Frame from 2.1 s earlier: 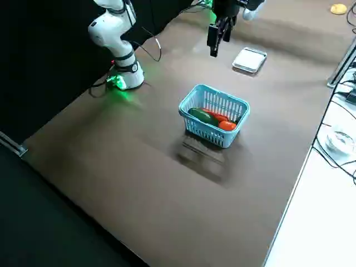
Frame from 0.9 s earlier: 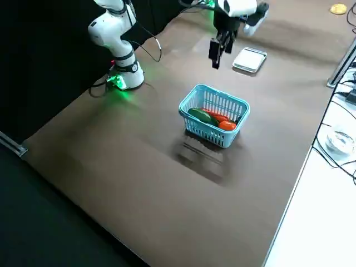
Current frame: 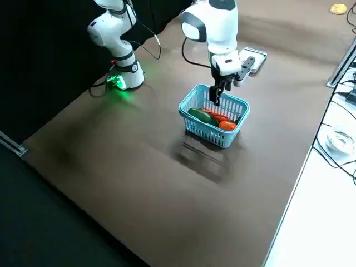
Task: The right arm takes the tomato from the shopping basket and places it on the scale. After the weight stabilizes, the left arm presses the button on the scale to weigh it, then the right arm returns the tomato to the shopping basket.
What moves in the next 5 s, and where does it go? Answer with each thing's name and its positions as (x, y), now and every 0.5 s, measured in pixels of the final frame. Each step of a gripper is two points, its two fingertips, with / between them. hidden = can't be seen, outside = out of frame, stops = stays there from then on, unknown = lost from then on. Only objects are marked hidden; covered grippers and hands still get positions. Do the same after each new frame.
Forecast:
left gripper: (216, 105)/(228, 90) (218, 112)/(229, 97) (220, 119)/(231, 105) (220, 123)/(231, 109) (221, 127)/(232, 113) (221, 130)/(233, 116) (222, 131)/(233, 117) (222, 131)/(233, 118) (223, 130)/(233, 118) (223, 128)/(233, 117) (223, 126)/(233, 115)

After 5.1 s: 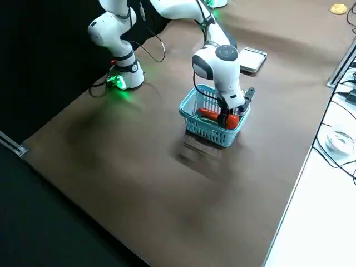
red tomato: (230, 121) (231, 108) (232, 95) (235, 80) (249, 53) (250, 54) (250, 54) (251, 55) (249, 57) stops
left gripper: (223, 126)/(233, 115) (224, 113)/(233, 102) (225, 100)/(234, 89) (229, 84)/(237, 73) (245, 58)/(251, 48) (245, 59)/(251, 49) (246, 59)/(252, 50) (246, 60)/(252, 51) (245, 61)/(251, 53) (245, 63)/(251, 54) (247, 65)/(253, 54)

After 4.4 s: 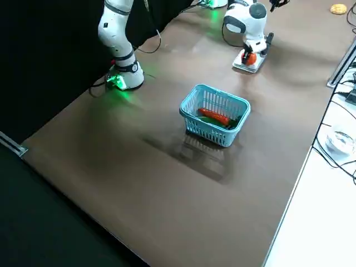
left gripper: (244, 63)/(251, 55) (246, 64)/(253, 54) (249, 66)/(255, 54) (250, 66)/(256, 53) (242, 53)/(251, 42) (237, 49)/(246, 37) (232, 47)/(242, 34) (230, 47)/(240, 34) (228, 47)/(238, 34) (226, 48)/(237, 34) (225, 48)/(235, 35)
right gripper: (271, 11)/(273, 11) (268, 16)/(270, 17) (266, 22)/(268, 22) (262, 28)/(265, 28) (252, 40)/(254, 41) (251, 46)/(253, 46) (251, 49)/(252, 50) stops

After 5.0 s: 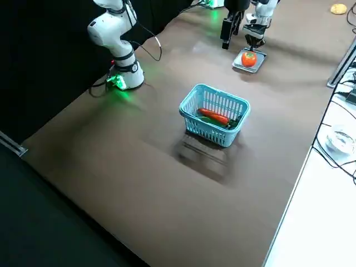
left gripper: (225, 48)/(235, 35) (225, 48)/(235, 35) (225, 48)/(235, 35) (225, 48)/(235, 35) (226, 47)/(236, 34) (230, 44)/(240, 30) (235, 43)/(244, 29) (241, 50)/(250, 38) (246, 55)/(256, 47) (243, 56)/(257, 53) (241, 58)/(258, 59)
right gripper: (250, 50)/(252, 51) (250, 50)/(252, 51) (250, 50)/(252, 51) (250, 50)/(252, 51) (252, 47)/(254, 48) (257, 37)/(260, 39) (261, 30)/(265, 32) outside outside outside outside

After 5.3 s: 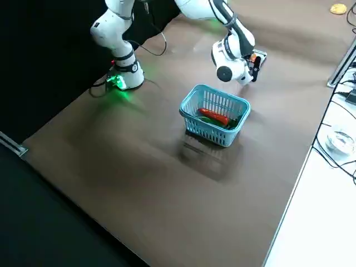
red tomato: (249, 59) (249, 59) (249, 59) (249, 59) (249, 59) (249, 58) (249, 58) hidden hidden hidden (234, 78)
left gripper: (240, 58)/(258, 62) (240, 58)/(258, 62) (240, 58)/(257, 62) (241, 57)/(256, 62) (242, 57)/(256, 61) (242, 56)/(256, 61) (243, 55)/(256, 60) (244, 51)/(257, 56) (246, 48)/(259, 53) (242, 58)/(252, 57) (235, 77)/(240, 67)

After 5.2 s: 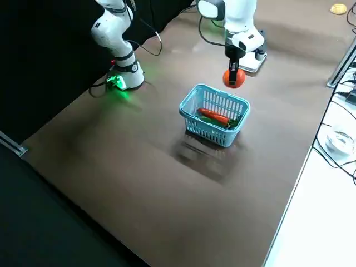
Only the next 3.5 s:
red tomato: (234, 78) (227, 90) (220, 102) (214, 112) (213, 116) (212, 120) stops
left gripper: (232, 85)/(235, 71) (225, 96)/(229, 83) (218, 107)/(222, 95) (212, 116)/(217, 105) (210, 118)/(217, 106) (211, 118)/(219, 104) (219, 103)/(225, 88) (225, 73)/(232, 58)

